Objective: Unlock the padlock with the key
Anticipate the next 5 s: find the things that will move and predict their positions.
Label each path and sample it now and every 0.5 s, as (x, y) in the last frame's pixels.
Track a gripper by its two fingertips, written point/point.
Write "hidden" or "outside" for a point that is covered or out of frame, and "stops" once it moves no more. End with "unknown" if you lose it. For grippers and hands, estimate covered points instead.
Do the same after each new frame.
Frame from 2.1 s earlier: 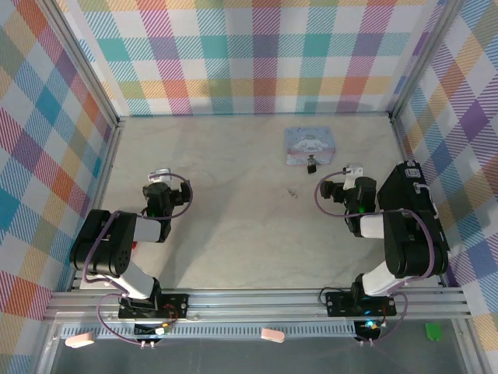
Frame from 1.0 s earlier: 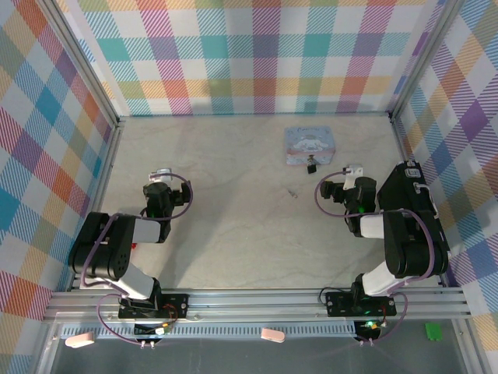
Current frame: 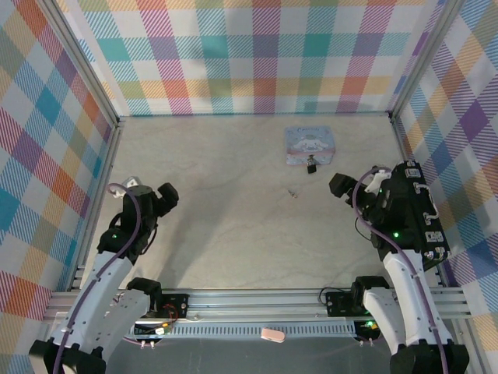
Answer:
small silver key: (293, 193) (293, 193) hidden hidden hidden hidden hidden (286, 193) (281, 199) (267, 202) (253, 211)
robot's left gripper: (141, 202)/(166, 187) (183, 203)/(210, 202) (193, 205)/(220, 206) (195, 204)/(221, 206) (195, 204)/(221, 206) (195, 204)/(221, 206) (196, 204)/(222, 206) (197, 205)/(223, 208) (208, 203)/(231, 203) (230, 214)/(244, 200) (245, 214)/(250, 198)
robot's right gripper: (339, 176)/(362, 186) (299, 198)/(320, 201) (291, 194)/(304, 195) (295, 194)/(303, 194) (297, 194)/(301, 193) (293, 193)/(300, 192) (296, 191)/(298, 191) (294, 195)/(294, 195) (284, 196)/(284, 196) (269, 200)/(269, 200) (255, 209)/(255, 209)

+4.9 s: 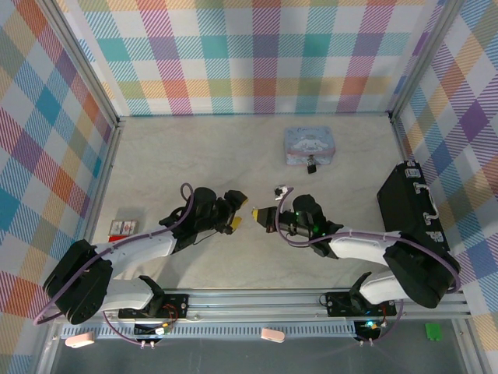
small silver key: (254, 210) (251, 211) (249, 212) (251, 213) (255, 210) (255, 207) (251, 204) (248, 202) stops
robot's left gripper: (242, 214)/(248, 198) (250, 212)/(255, 196) (252, 212)/(256, 195) (251, 211)/(255, 197) (246, 212)/(249, 199) (221, 191)/(231, 189) (234, 202)/(244, 214) (244, 201)/(249, 208) (246, 204)/(250, 209) (246, 202)/(248, 205) (247, 203)/(247, 203)
robot's right gripper: (257, 209)/(258, 209) (249, 208)/(249, 208) (249, 207)/(249, 207) (252, 211)/(253, 211) (255, 210)/(255, 210) (267, 198)/(267, 198) (258, 192)/(258, 192) (251, 199)/(251, 199) stops

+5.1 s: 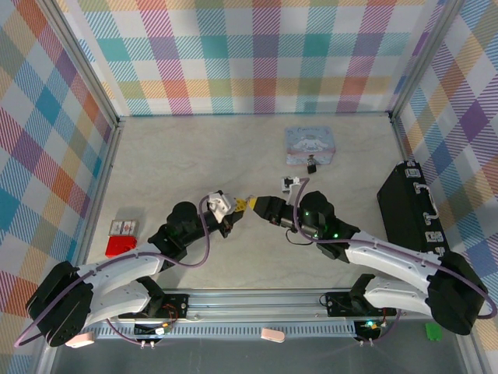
small silver key: (248, 199) hidden (282, 203) (277, 205) (273, 207) (273, 209) (273, 210) (272, 209) (270, 204) (262, 205) (257, 205)
robot's left gripper: (246, 201)/(246, 201) (255, 186)/(255, 187) (266, 200)/(266, 200) (268, 201)/(268, 201) (267, 201)/(267, 201) (268, 205)/(268, 205) (269, 205)/(269, 205) (268, 204)/(268, 206) (231, 173)/(244, 182) (244, 193)/(255, 192) (248, 202)/(257, 197)
robot's right gripper: (253, 198)/(258, 200) (290, 190)/(300, 197) (300, 208)/(305, 218) (280, 208)/(282, 216) (283, 201)/(284, 205) (281, 201)/(282, 205) (277, 204)/(278, 208) (277, 206)/(277, 206) (279, 200)/(279, 200) (269, 203)/(269, 203) (265, 200)/(265, 200)

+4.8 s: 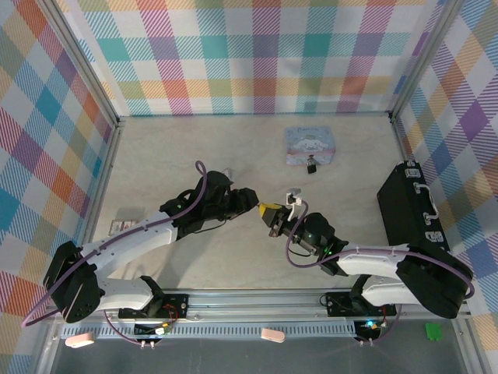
small silver key: (258, 206) (256, 204) (254, 205) (254, 204) (255, 201) (269, 199) (266, 199) (266, 198) (268, 195) stops
robot's left gripper: (249, 200)/(258, 196) (250, 199)/(256, 194) (253, 198)/(255, 196) (254, 197)/(254, 196) (250, 188)/(250, 188) (262, 192)/(262, 192) (259, 193)/(259, 193) (264, 191)/(264, 191) (266, 186)/(266, 186) stops
robot's right gripper: (265, 203)/(266, 202) (261, 202)/(261, 202) (260, 203)/(260, 203) (260, 205)/(262, 204) (280, 192)/(286, 197) (277, 196)/(281, 203) (272, 195)/(274, 203) (270, 189)/(270, 194) (272, 188)/(271, 193) (271, 187)/(270, 191) (269, 186)/(268, 189)

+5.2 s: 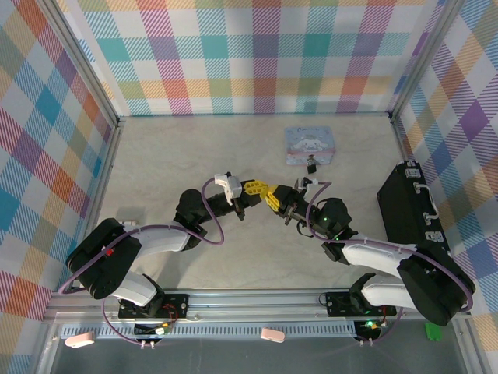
small silver key: (267, 192) (269, 192) (273, 194) (278, 196) (278, 197) (276, 196) (274, 196) (274, 196) (264, 197) stops
robot's left gripper: (268, 185)/(268, 185) (268, 183)/(268, 185) (266, 179)/(270, 188) (266, 169)/(271, 173) (263, 189)/(269, 186) (268, 193)/(272, 190) (269, 191)/(270, 190) (269, 189)/(269, 189) (260, 188)/(260, 188) stops
robot's right gripper: (269, 185)/(268, 188) (272, 187)/(272, 187) (277, 190)/(277, 190) (293, 192)/(293, 192) (285, 193)/(285, 193) (285, 192)/(285, 192) (284, 193)/(284, 193) (285, 191)/(288, 195) (281, 190)/(287, 191) (266, 194)/(270, 192) (262, 194)/(263, 193)

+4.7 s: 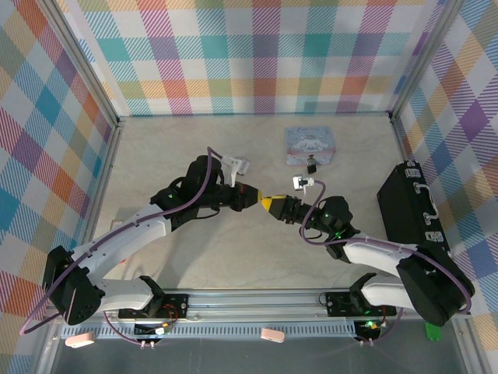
small silver key: (263, 200) (262, 200) (261, 200) (271, 191) (315, 189) (346, 199) (348, 205) (335, 208) (314, 212) (293, 216) (273, 225)
light blue tin box: (310, 146) (310, 146) (310, 146) (310, 146) (310, 146) (310, 146) (310, 145) (295, 153) (271, 167) (247, 182) (243, 193)
robot's left gripper: (261, 191)/(261, 191) (260, 189)/(260, 189) (259, 189)/(259, 189) (257, 187)/(260, 189) (262, 174)/(270, 175) (297, 176)/(306, 176) (308, 163)/(316, 161) (310, 162)/(313, 161) (281, 176)/(283, 176) (246, 199)/(248, 199) (239, 222)/(242, 222)
robot's right gripper: (265, 195)/(268, 194) (263, 194)/(263, 193) (264, 194)/(264, 194) (269, 194)/(269, 194) (323, 189)/(323, 189) (357, 202)/(357, 202) (356, 207)/(356, 207) (355, 207)/(356, 207) (330, 210)/(330, 210) (300, 215)/(300, 215) (271, 232)/(271, 232)

